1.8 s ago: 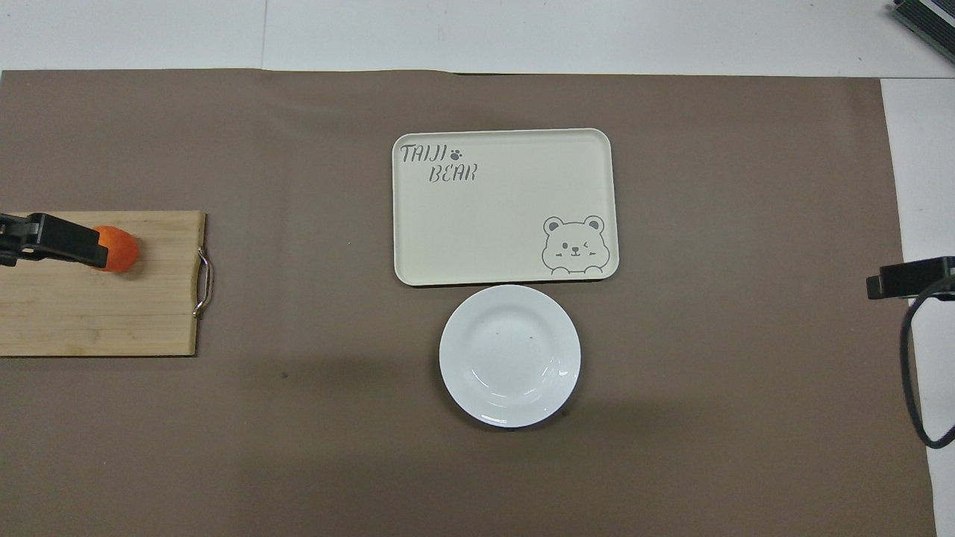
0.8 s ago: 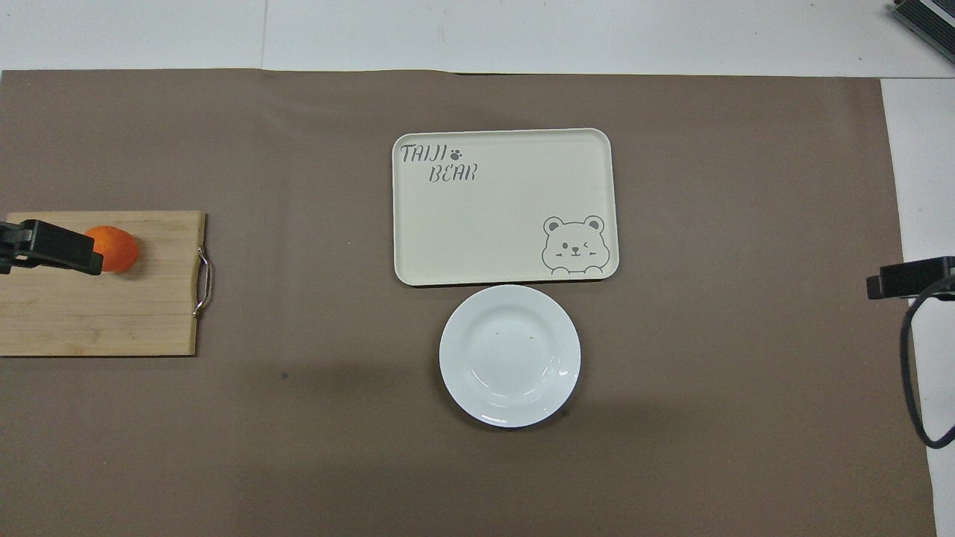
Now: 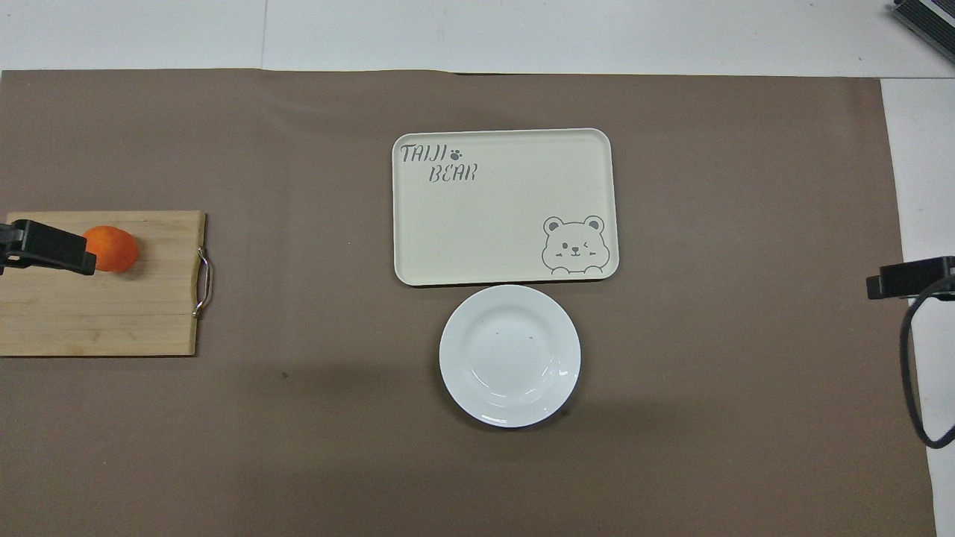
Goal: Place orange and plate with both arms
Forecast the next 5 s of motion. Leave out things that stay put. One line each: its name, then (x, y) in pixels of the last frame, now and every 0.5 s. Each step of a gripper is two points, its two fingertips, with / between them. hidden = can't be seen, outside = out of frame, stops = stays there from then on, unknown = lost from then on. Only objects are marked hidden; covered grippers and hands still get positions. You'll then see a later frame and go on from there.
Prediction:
orange: (107, 249) (107, 249) (107, 249) (107, 249) (107, 249) (107, 249) (107, 249) (100, 244) (87, 232) (105, 237) (182, 268)
robot's left gripper: (83, 263)/outside (84, 264)/outside (73, 262)/outside (79, 269)/(6, 263) (63, 246)/outside (103, 230)/(45, 223) (124, 241)/(72, 236) (126, 243)/(87, 244) (117, 219)/(72, 222) (147, 221)/(96, 223) (217, 254)/(162, 250)

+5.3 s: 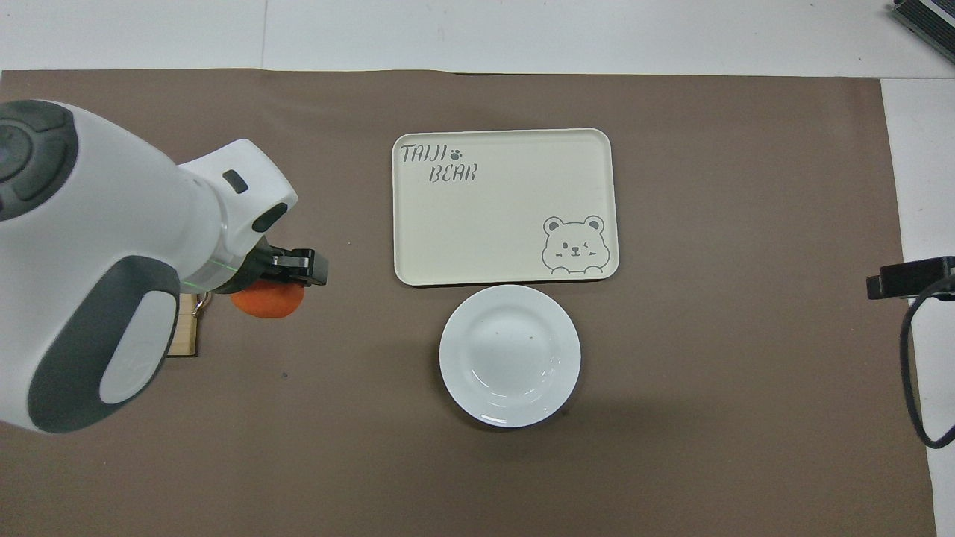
orange: (267, 289) (369, 322) (460, 354) hidden (519, 376) stops
robot's left gripper: (307, 276)/(252, 273) (406, 306)/(356, 301) (498, 351)/(455, 339) (542, 375)/(503, 364) (519, 330)/(463, 323) (447, 259)/(386, 263) (323, 226)/(259, 229) (207, 215)/(136, 212) (155, 235)/(78, 231) (139, 249)/(59, 244) (139, 249)/(59, 244)

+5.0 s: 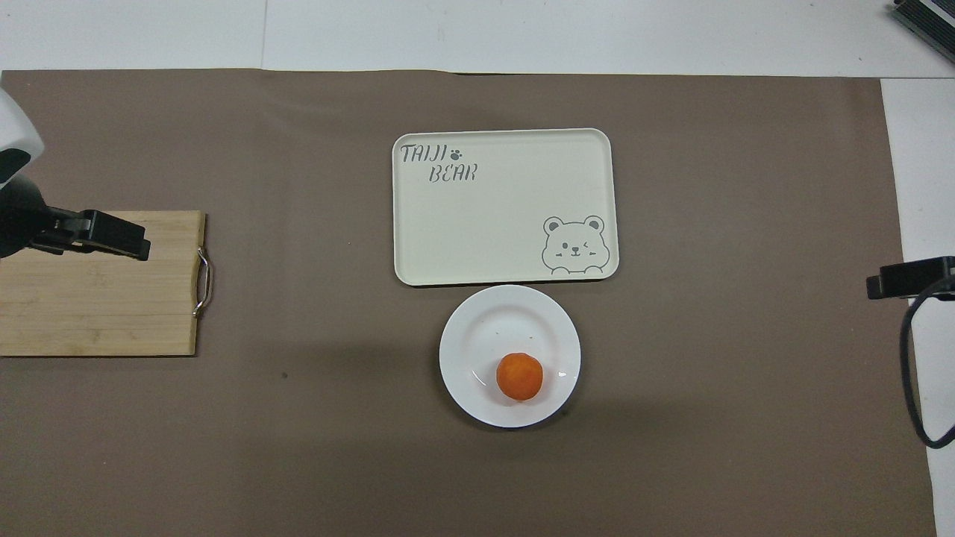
robot's right gripper: outside/(869, 286) outside/(869, 286) outside/(869, 286) outside/(869, 286) (954, 288)/(868, 287) (913, 302)/(834, 300) (783, 346)/(723, 344) (719, 346)/(672, 351) (648, 354)/(609, 357) (590, 361)/(555, 362) (557, 368)/(542, 369)

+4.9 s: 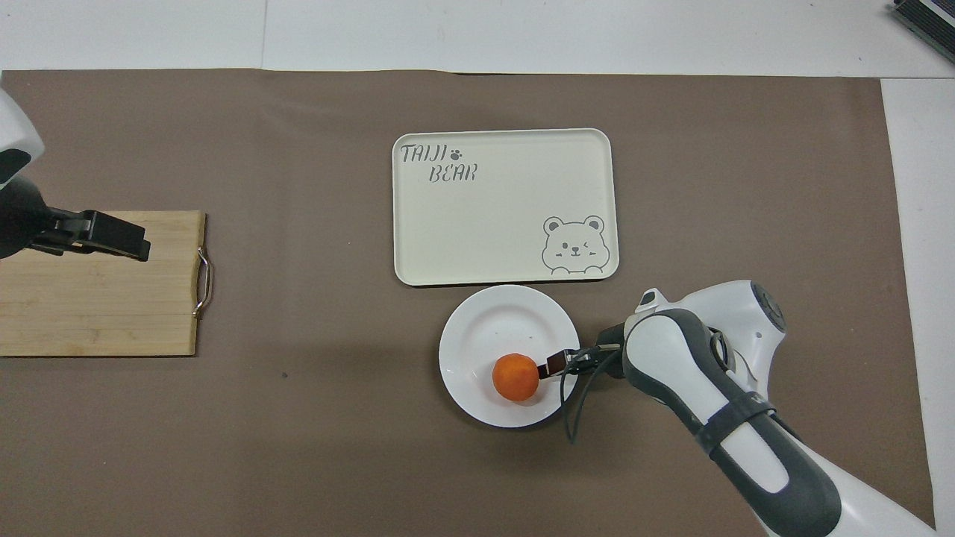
orange: (515, 377) (512, 390) (509, 368) (506, 311) (493, 248) (474, 222) (478, 216) stops
white round plate: (509, 355) (510, 359) (512, 344) (511, 294) (498, 234) (484, 207) stops
robot's right gripper: (559, 369)/(539, 369) (552, 367)/(549, 366) (564, 369)/(561, 368) (555, 327)/(552, 325) (538, 257)/(535, 254) (523, 235)/(521, 232) (543, 227)/(528, 207) (644, 223)/(615, 193) (718, 216)/(671, 201) (823, 204)/(755, 202) (881, 219)/(801, 215)

